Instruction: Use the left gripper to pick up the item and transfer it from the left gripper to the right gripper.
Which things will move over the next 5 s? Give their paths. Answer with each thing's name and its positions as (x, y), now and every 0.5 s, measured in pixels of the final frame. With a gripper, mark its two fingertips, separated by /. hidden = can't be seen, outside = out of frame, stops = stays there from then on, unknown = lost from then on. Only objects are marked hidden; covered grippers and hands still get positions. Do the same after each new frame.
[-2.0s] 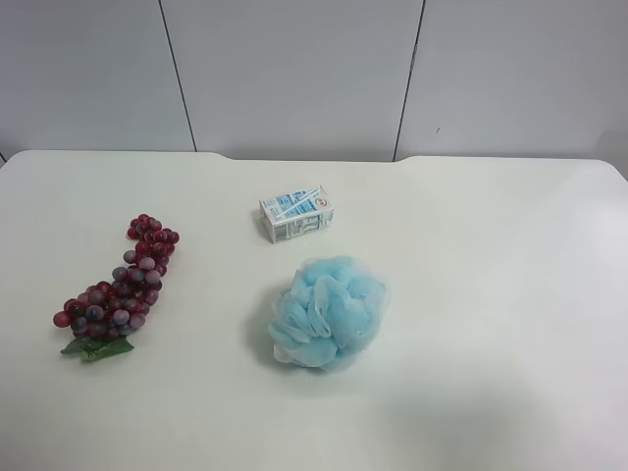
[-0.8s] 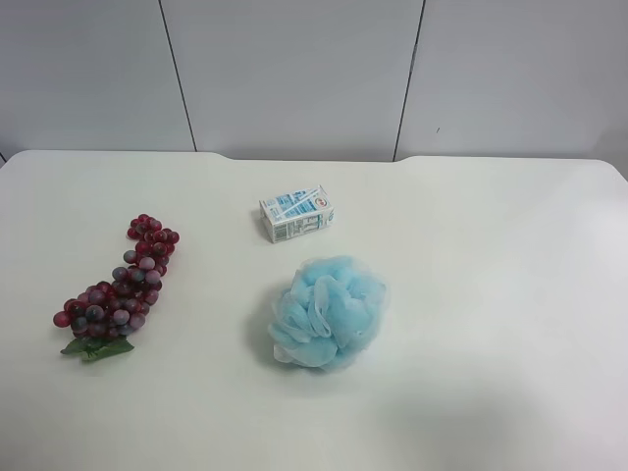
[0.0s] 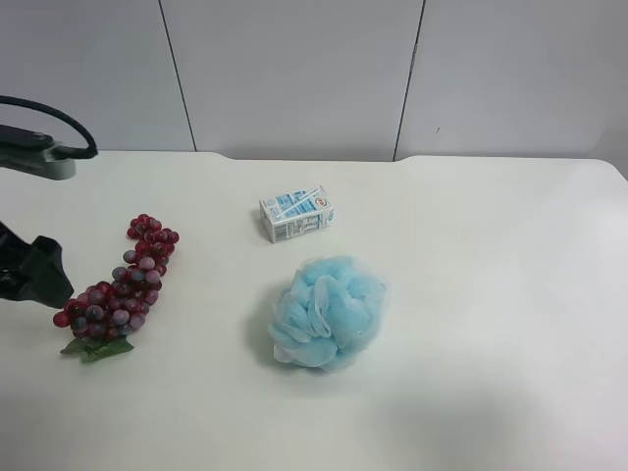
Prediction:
bunch of red grapes: (120, 287) (120, 287) (120, 287) (120, 290) (118, 292) (114, 293) (109, 278) (80, 248) (71, 200) (126, 145) (208, 149)
left gripper: (63, 307)/(0, 291) (105, 299)/(25, 280) (132, 313)/(55, 296) (142, 333)/(68, 316) (142, 339)/(77, 322) (133, 335)/(94, 318) (127, 315)/(91, 299) (103, 275)/(68, 257) (91, 222)/(62, 198) (141, 172)/(118, 143) (212, 177)/(196, 128)

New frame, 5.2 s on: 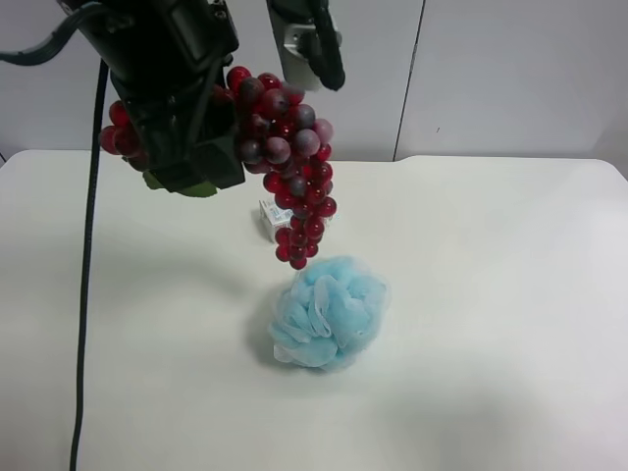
bunch of red grapes: (241, 151) (286, 156) (285, 156) (285, 157) (283, 157) (280, 156) (277, 155) (272, 162) (264, 178) (257, 194) (254, 194)
left gripper: (240, 180)/(228, 123) (286, 190)/(272, 124) (286, 190)/(272, 124) (286, 190)/(272, 124) (286, 191)/(272, 124) (286, 191)/(272, 125) (286, 192)/(272, 125) (287, 196)/(272, 122) (287, 205)/(274, 114) (287, 214)/(276, 106) (221, 181)/(213, 54)
right gripper: outside outside outside outside (516, 195)/(577, 133) (419, 216)/(473, 145) (322, 237)/(368, 156) (269, 245)/(308, 168) (273, 235)/(303, 179) (276, 225)/(298, 191) (277, 223)/(297, 192)

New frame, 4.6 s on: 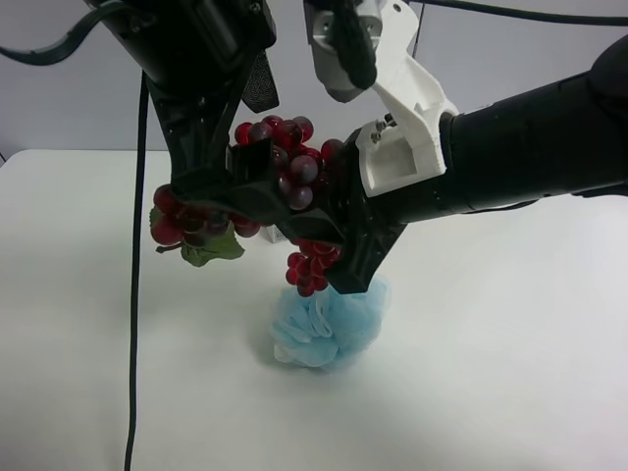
bunch of red grapes: (256, 196) (253, 193) (253, 193) (253, 193) (254, 193) (260, 183) (263, 176) (258, 155) (303, 163) (369, 185) (434, 208)
left gripper: (287, 215)/(276, 105) (212, 176)/(205, 47) (94, 216)/(74, 110) (27, 240)/(0, 147) outside outside outside outside outside outside outside
right gripper: (277, 224)/(297, 192) (277, 223)/(297, 192) (277, 223)/(297, 192) (277, 223)/(297, 192) (277, 221)/(298, 191) (281, 211)/(302, 182) (283, 205)/(304, 176) (278, 186)/(301, 160) (319, 189)/(341, 168) (378, 202)/(399, 188) (438, 216)/(456, 208)

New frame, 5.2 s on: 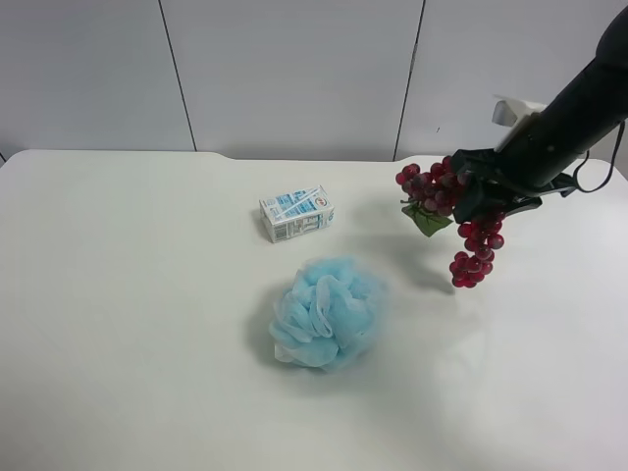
bunch of red grapes: (455, 215) (441, 242) (431, 244) (424, 245) stops
right gripper: (457, 221)/(475, 215) (433, 248)/(454, 245) (408, 245)/(454, 247) (397, 239)/(457, 242) (422, 202)/(491, 195) (489, 150)/(574, 145) (558, 159)/(626, 162) (625, 245)/(626, 250) outside outside outside

